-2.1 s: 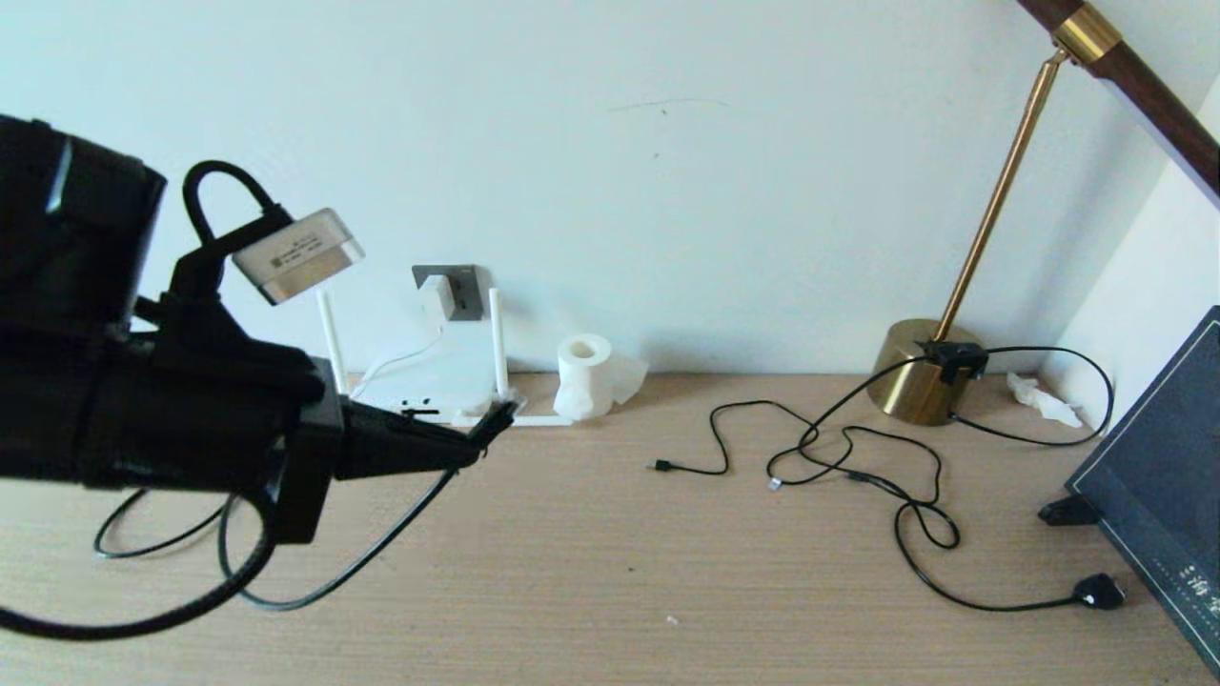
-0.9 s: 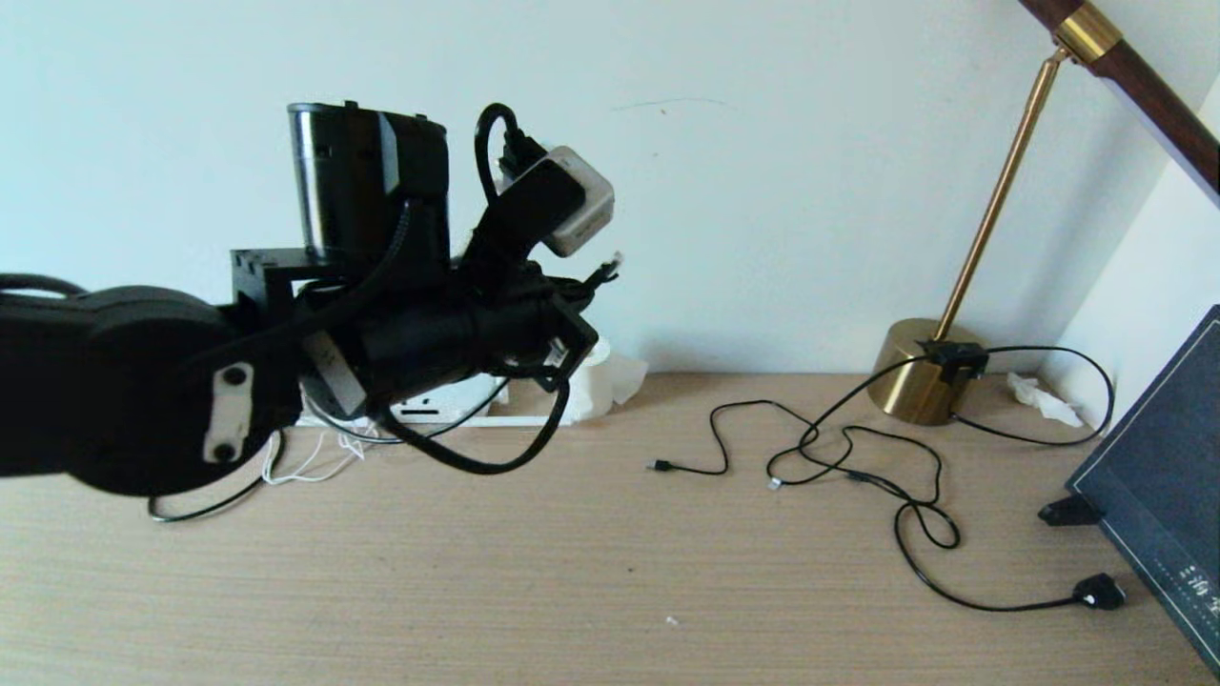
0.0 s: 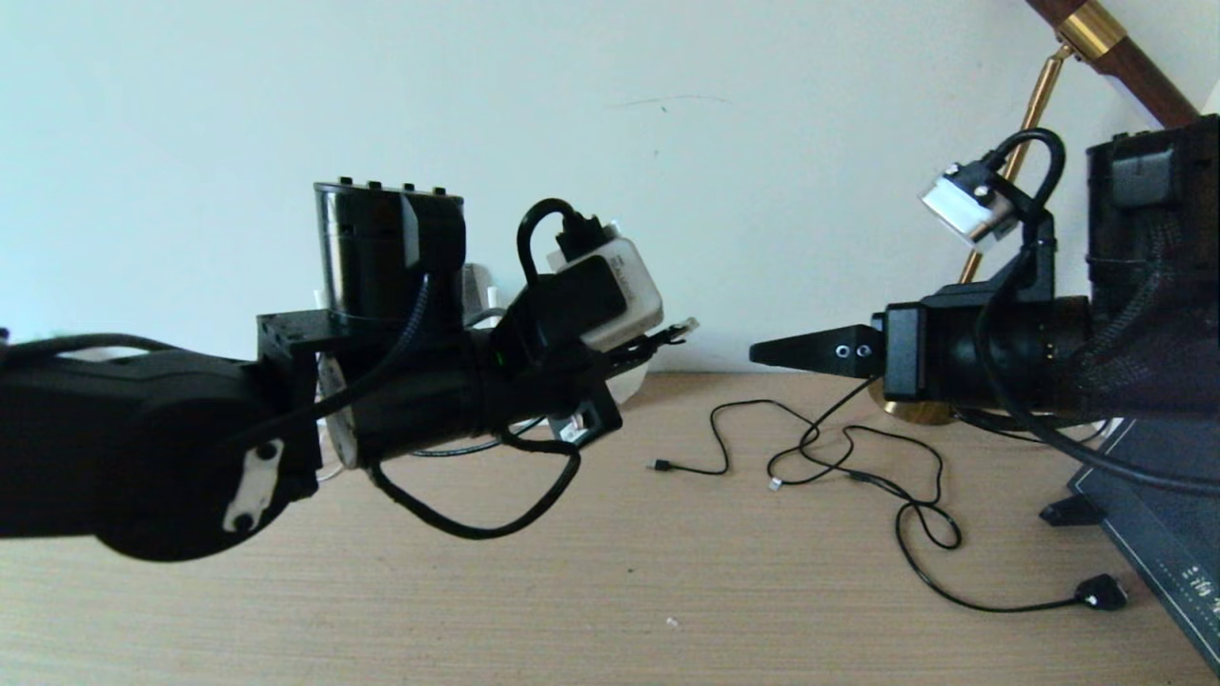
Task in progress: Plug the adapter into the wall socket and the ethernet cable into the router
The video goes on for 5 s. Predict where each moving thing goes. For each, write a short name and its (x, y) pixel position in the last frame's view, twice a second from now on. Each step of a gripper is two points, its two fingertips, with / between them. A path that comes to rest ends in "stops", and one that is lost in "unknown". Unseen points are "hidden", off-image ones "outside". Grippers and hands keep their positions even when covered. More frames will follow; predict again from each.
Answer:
black ethernet cable: (448, 442) (475, 430) (480, 431) (480, 431) (477, 379) (461, 352) (447, 341) stops
robot's left gripper: (639, 336)/(641, 340) (668, 343)/(670, 347) (674, 346)/(676, 351) (676, 358)/(678, 362) (664, 333)/(688, 386) (582, 264)/(630, 362) (622, 203)/(680, 327) (655, 187)/(710, 327) (670, 180)/(726, 327) (689, 234)/(710, 291) (708, 266)/(710, 272)
robot's right gripper: (760, 342)/(823, 352) (695, 327)/(762, 341) (700, 333)/(735, 340) (710, 333)/(715, 333) (714, 331)/(719, 333) (730, 266)/(733, 273) (740, 227)/(740, 238) (723, 236)/(724, 247) (719, 248)/(719, 258) stops

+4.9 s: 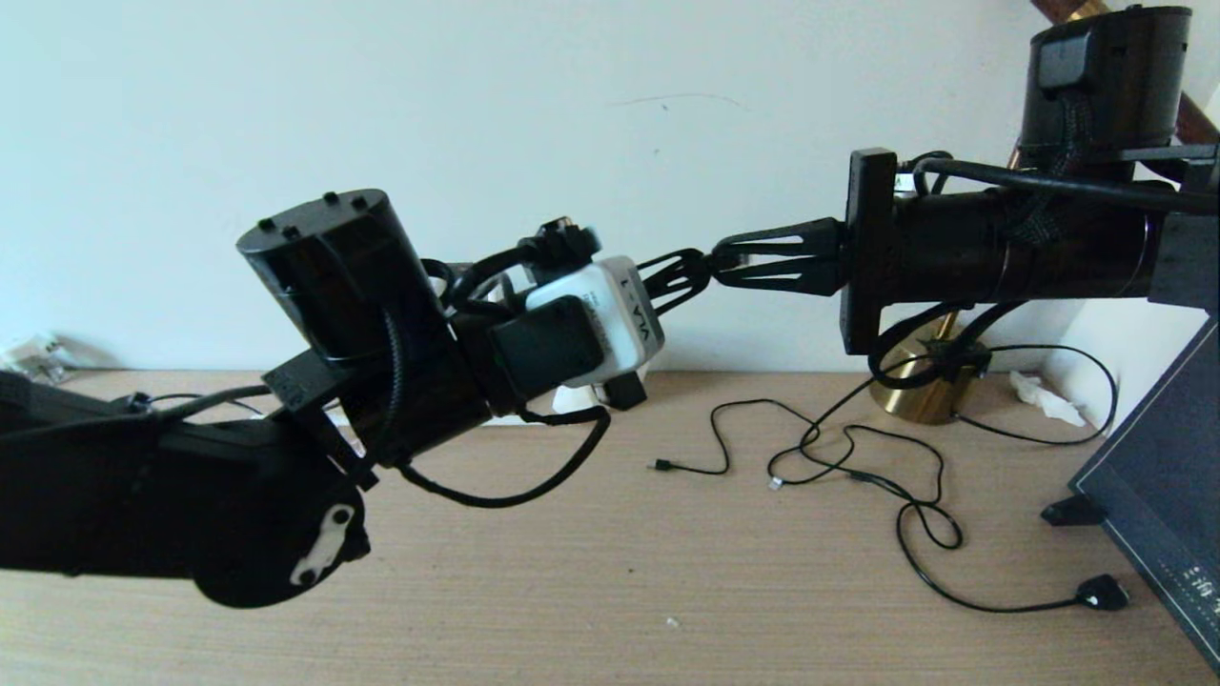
black ethernet cable: (446, 337) (433, 355) (308, 424) (263, 525) (268, 545) (272, 564) (279, 580) (298, 574) (315, 568) stops
robot's left gripper: (707, 264)/(709, 270) (695, 285)/(697, 291) (481, 276)/(485, 278) (358, 374)/(361, 374) (354, 448)/(358, 448) (371, 465)/(375, 465) (384, 444)/(387, 444) (394, 428)/(398, 428) (412, 429)/(415, 429) (407, 429)/(410, 429) (413, 438)/(416, 438)
robot's right gripper: (718, 247)/(718, 258) (736, 205)/(740, 298) (864, 392)/(868, 401) outside outside outside stops

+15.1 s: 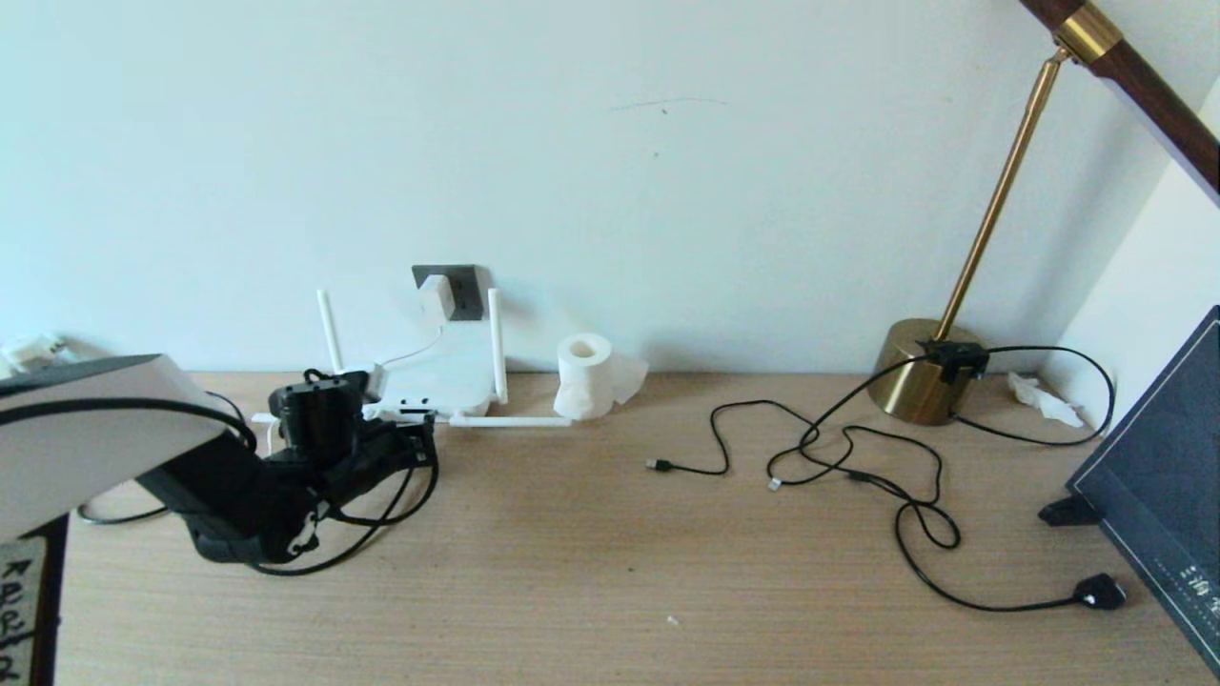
black ethernet cable: (315, 545) (313, 544) (309, 543) (306, 544) (304, 546) (301, 549) (298, 551) (294, 553) (288, 554) stops
robot's left gripper: (418, 424)/(421, 424) (417, 418)/(420, 418) (414, 413)/(417, 413) (412, 417)/(415, 417) (407, 422)/(410, 422) (407, 430)/(410, 430) (404, 431)/(407, 431) (396, 425)/(399, 425) (388, 422)/(391, 422) stops

